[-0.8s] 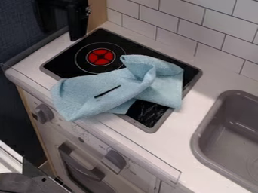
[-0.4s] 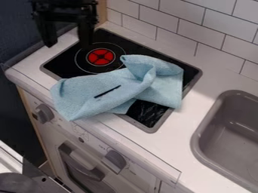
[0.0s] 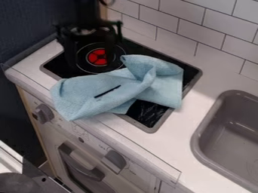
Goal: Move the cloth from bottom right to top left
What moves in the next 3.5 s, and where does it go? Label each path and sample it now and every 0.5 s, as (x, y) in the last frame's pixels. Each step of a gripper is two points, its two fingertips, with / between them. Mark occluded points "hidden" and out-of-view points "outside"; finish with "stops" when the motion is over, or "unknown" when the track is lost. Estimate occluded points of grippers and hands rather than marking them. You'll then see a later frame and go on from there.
light blue cloth: (119, 87) (122, 82) (126, 77) (129, 72) (129, 65) (128, 60) stops
black robot gripper: (73, 69)/(111, 66) (83, 70)/(116, 71) (93, 70)/(122, 76) (102, 70)/(127, 80) (103, 64)/(126, 73) (102, 51)/(123, 60) (102, 26)/(123, 35) (103, 19)/(122, 29)

